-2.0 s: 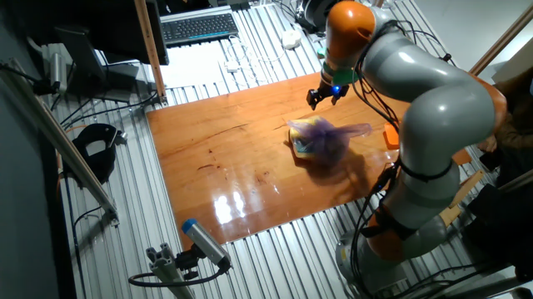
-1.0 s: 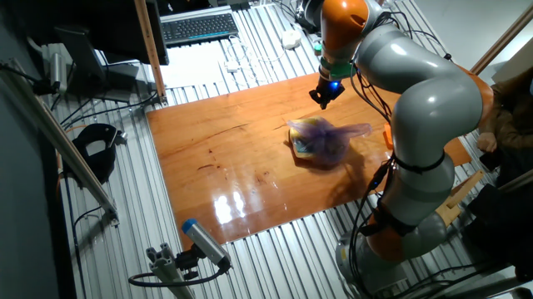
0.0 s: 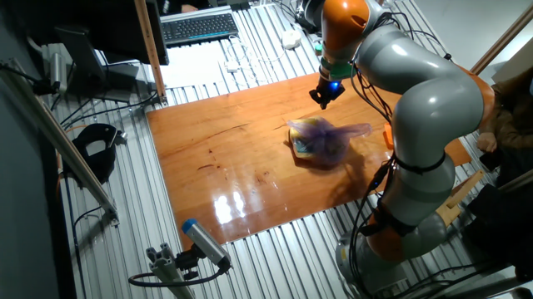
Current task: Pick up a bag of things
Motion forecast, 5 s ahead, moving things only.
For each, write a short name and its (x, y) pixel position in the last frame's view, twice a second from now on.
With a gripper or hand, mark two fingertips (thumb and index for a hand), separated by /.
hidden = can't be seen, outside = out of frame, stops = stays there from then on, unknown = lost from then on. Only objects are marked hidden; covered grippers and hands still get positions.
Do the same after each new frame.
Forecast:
orange and green toy shovel: (425, 138) (425, 138) (425, 138) (425, 138) (425, 138) (425, 138) (425, 138) (424, 136) (423, 135) (398, 132) (375, 131)
gripper: (322, 107)/(322, 107) (322, 107)/(322, 107) (322, 107)/(322, 107) (321, 107)/(321, 107) (321, 107)/(322, 107) (319, 108)/(324, 107) (318, 112)/(325, 111) (315, 113)/(327, 112) (314, 115)/(326, 113) stops

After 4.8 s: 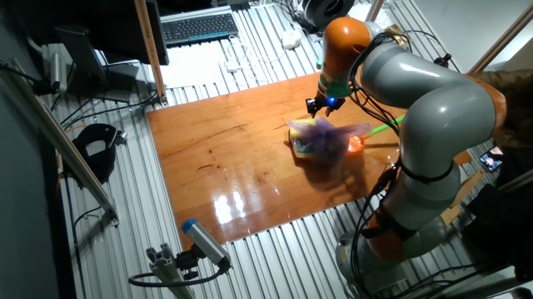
purple plastic bag of items: (321, 140) (317, 140) (308, 138) (299, 134) (292, 129) (288, 126) (288, 132) (287, 141) (288, 148) (282, 150) (280, 150)
orange and green toy shovel: (380, 130) (369, 132) (358, 134) (349, 135) (345, 133) (343, 131) (342, 126) (340, 129) (342, 138) (341, 144) (343, 146)
human hand on the right: outside (403, 121)/(405, 128) (394, 126)/(395, 134) (386, 129)/(388, 136) (380, 128)/(383, 135) (377, 126)/(382, 132) (375, 119)/(380, 126) (370, 119)/(372, 122) (374, 127)/(372, 123) (372, 134)/(370, 129) (374, 135)/(372, 130)
gripper: (312, 116)/(324, 114) (311, 118)/(323, 117) (312, 117)/(324, 116) (312, 116)/(324, 116) (314, 113)/(326, 113) (314, 113)/(326, 112) (314, 108)/(326, 108) (309, 105)/(321, 106) (311, 99)/(323, 100) (305, 106)/(317, 108) (303, 112)/(315, 114)

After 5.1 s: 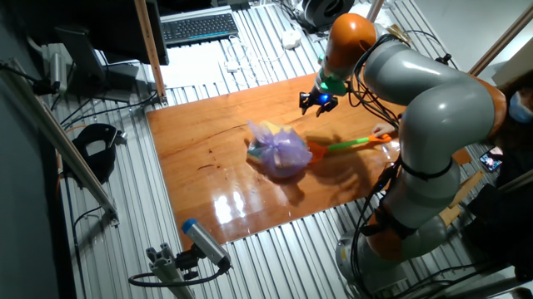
purple plastic bag of items: (279, 150) (283, 151) (286, 151) (286, 151) (292, 161) (299, 168) (301, 169) (302, 163) (304, 151) (307, 132) (309, 115)
orange and green toy shovel: (343, 146) (351, 129) (350, 115) (308, 111) (303, 114) (337, 118) (354, 160) (342, 184) (339, 174) (353, 151) (366, 134)
human hand on the right: (375, 135)/(372, 130) (384, 121)/(385, 122) (384, 108)/(387, 114) (346, 106)/(347, 111) (332, 102)/(334, 107) outside outside outside outside outside outside
gripper: (303, 112)/(316, 114) (302, 110)/(319, 112) (302, 110)/(319, 112) (303, 112)/(318, 111) (304, 112)/(316, 112) (297, 113)/(310, 113) (296, 112)/(312, 112) (297, 114)/(309, 114) (297, 112)/(313, 112) (305, 109)/(321, 108) (315, 104)/(330, 103)

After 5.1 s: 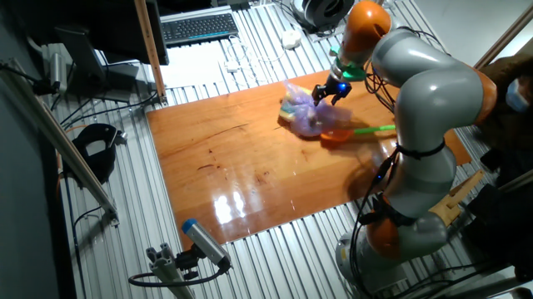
orange and green toy shovel: (369, 130) (378, 120) (407, 118) (430, 113) (417, 114) (408, 113) stops
human hand on the right: outside outside outside (475, 107)/(471, 112) (467, 112)/(462, 117) (472, 106)/(469, 113) (487, 116)/(484, 125) (491, 137)/(484, 143) (493, 144)/(484, 147) (490, 140)/(481, 143) (482, 127)/(473, 130)
gripper: (315, 104)/(330, 103) (304, 98)/(321, 98) (292, 98)/(309, 99) (297, 97)/(313, 97) (299, 98)/(311, 98) (299, 97)/(312, 97) (299, 89)/(315, 89) (300, 92)/(315, 92) (301, 97)/(314, 96) (305, 99)/(311, 98) (316, 99)/(316, 99)

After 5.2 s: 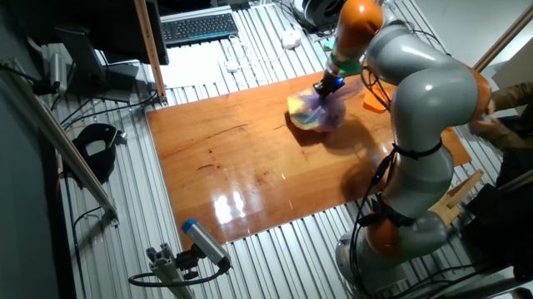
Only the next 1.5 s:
purple plastic bag of items: (318, 110) (336, 105) (338, 104) (340, 104)
human hand on the left: outside outside (193, 1)/(198, 4) (204, 6)/(209, 13)
gripper: (322, 98)/(322, 98) (338, 93)/(338, 93) (341, 92)/(341, 92) (343, 92)/(343, 92)

